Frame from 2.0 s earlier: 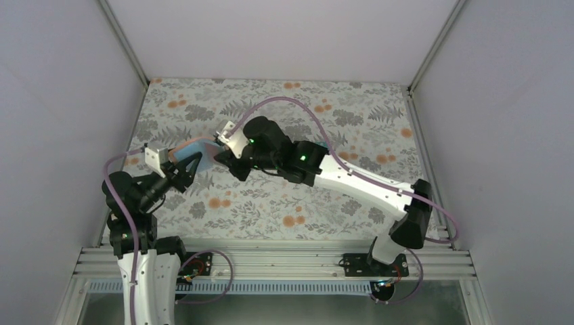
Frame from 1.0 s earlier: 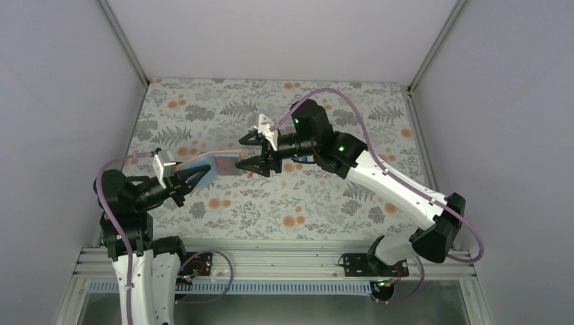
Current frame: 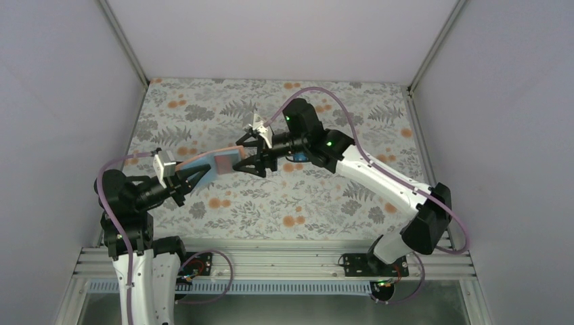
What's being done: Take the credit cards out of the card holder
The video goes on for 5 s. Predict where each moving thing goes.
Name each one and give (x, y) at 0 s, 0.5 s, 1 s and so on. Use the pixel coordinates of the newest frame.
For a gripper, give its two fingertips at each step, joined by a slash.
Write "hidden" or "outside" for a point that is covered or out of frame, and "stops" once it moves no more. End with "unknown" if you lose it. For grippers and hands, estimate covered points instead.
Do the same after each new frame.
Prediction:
orange card holder with blue sleeves: (212, 166) (211, 167) (211, 168) (210, 167) (210, 167) (210, 167) (210, 167) (210, 167) (210, 167) (212, 164) (227, 152)
red credit card: (228, 162) (226, 166) (224, 168) (224, 167) (225, 166) (225, 165) (225, 165) (221, 166) (213, 170) hidden hidden
robot's left gripper: (207, 163)/(208, 165) (208, 164)/(209, 166) (206, 161)/(207, 163) (206, 161)/(207, 162) (206, 161)/(207, 163) (206, 161)/(207, 163) (206, 161)/(207, 163) (206, 161)/(207, 163) (205, 161)/(206, 163) (206, 162)/(207, 164) (190, 147)/(212, 165)
robot's right gripper: (234, 168)/(237, 145) (242, 166)/(243, 142) (235, 184)/(230, 155) (231, 173)/(231, 145) (234, 169)/(237, 138) (237, 167)/(242, 134) (238, 168)/(243, 136) (234, 165)/(240, 135) (226, 163)/(232, 135) (215, 165)/(218, 147) (243, 133)/(245, 132)

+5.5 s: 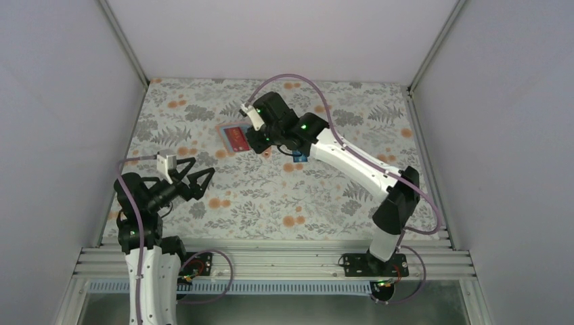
orange card holder with blue sleeves: (244, 138) (235, 149) (227, 159) (220, 162) (212, 158) (216, 163) stops
red credit card: (237, 139) (228, 151) (219, 163) (213, 168) (209, 165) (213, 168) (217, 172) stops
teal credit card: hidden hidden (240, 162) (236, 158) (223, 148) (229, 153) (231, 156) (232, 156) (233, 153) stops
robot's left gripper: (194, 159)/(213, 169) (198, 160)/(214, 171) (205, 163)/(214, 175) (210, 170)/(211, 172) (205, 170)/(206, 171) (210, 175)/(211, 176) (212, 176)/(213, 178) (212, 175)/(214, 179) (214, 179)/(215, 181) stops
robot's right gripper: (248, 135)/(249, 134) (230, 151)/(231, 149) (230, 159)/(231, 157) (234, 154)/(238, 143) (230, 164)/(231, 153) (222, 172)/(222, 164) (225, 174)/(225, 173) (227, 175)/(227, 174) (231, 169)/(231, 162) stops

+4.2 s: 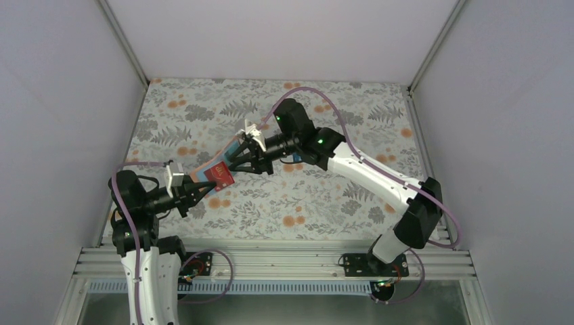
orange card holder with blue sleeves: (218, 164) (217, 164) (216, 165) (216, 169) (216, 169) (217, 169) (217, 170) (217, 165) (205, 153) (200, 150) (200, 150)
red credit card: (220, 176) (219, 175) (219, 175) (218, 175) (220, 175) (223, 175) (225, 175) (236, 162) (280, 121) (273, 154) (271, 155)
teal credit card: (233, 151) (231, 150) (231, 151) (232, 158) (233, 159) (235, 160) (235, 161) (232, 159) (217, 143) (212, 141) (212, 141)
robot's left gripper: (214, 180)/(215, 182) (214, 180)/(215, 182) (214, 179)/(214, 181) (213, 179)/(214, 181) (213, 178)/(214, 181) (213, 178)/(214, 182) (213, 178)/(215, 183) (213, 178)/(213, 180) (199, 163)/(201, 164) (195, 161)/(197, 162) (195, 161)/(197, 162)
robot's right gripper: (230, 168)/(230, 160) (228, 170)/(228, 164) (225, 172)/(225, 166) (224, 174)/(224, 173) (227, 173)/(227, 172) (229, 173)/(229, 172) (231, 172)/(231, 171) (235, 169)/(235, 168) (286, 120)/(287, 120) (276, 153)/(276, 153) (276, 154)/(277, 154)

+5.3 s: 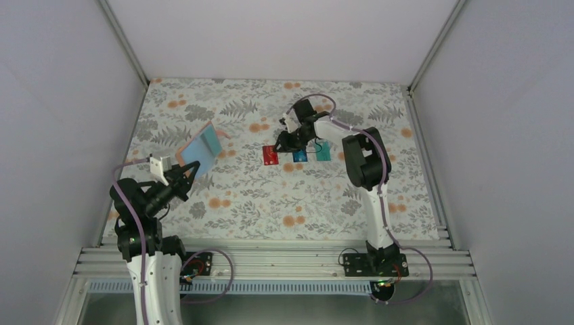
orange card holder with blue sleeves: (200, 150) (206, 150) (226, 175) (216, 157) (216, 157) (215, 156) stops
teal credit card: (212, 141) (219, 140) (241, 176) (234, 154) (233, 157) (230, 158) (226, 159) (226, 159) (230, 153) stops
robot's left gripper: (195, 161)/(197, 162) (200, 161)/(202, 163) (210, 178)/(211, 181) (204, 164)/(205, 166) stops
robot's right gripper: (275, 151)/(280, 151) (268, 130)/(277, 124) (250, 159)/(247, 137) (255, 166)/(252, 140) (246, 155)/(247, 133) (235, 162)/(236, 140) (225, 167)/(226, 144) (225, 166)/(226, 143) (230, 169)/(230, 143) (238, 170)/(240, 143) (251, 168)/(251, 142)

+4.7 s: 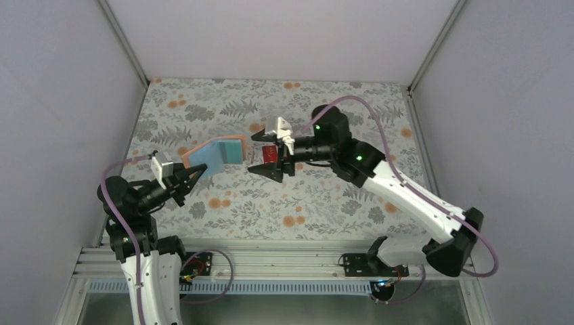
orange card holder with blue sleeves: (214, 154) (213, 153) (212, 152) (211, 152) (211, 152) (210, 153) (209, 154) (205, 160) (204, 159) stops
teal credit card: (231, 152) (230, 150) (230, 148) (225, 151) (222, 153) (225, 153) (226, 154) (223, 162) (222, 158) (220, 155) (219, 154)
robot's right gripper: (249, 169)/(252, 138) (243, 164)/(244, 145) (239, 158)/(241, 143) (236, 157)/(236, 154) (226, 169)/(227, 157) (217, 170)/(220, 154) (220, 151)/(221, 150) (215, 162)/(216, 158) (231, 169)/(232, 154) stops

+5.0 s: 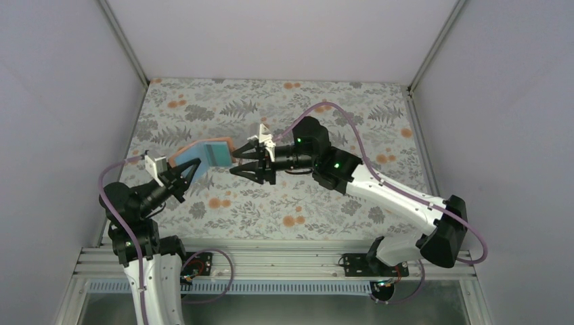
teal credit card: (219, 154) (218, 152) (218, 150) (219, 155) (219, 161) (215, 162) stops
robot's left gripper: (196, 158)/(198, 159) (196, 157)/(197, 159) (196, 158)/(198, 159) (196, 158)/(198, 160) (199, 161)/(200, 163) (199, 162)/(201, 163) (196, 158)/(206, 169) (204, 167)/(205, 169) stops
robot's right gripper: (231, 170)/(232, 155) (225, 166)/(228, 152) (225, 163)/(229, 148) (226, 159)/(229, 149) (227, 161)/(228, 160) (222, 156)/(222, 154) (216, 164)/(216, 163) (218, 165)/(218, 161) (233, 177)/(232, 160) (222, 173)/(222, 157) (219, 167)/(219, 158)

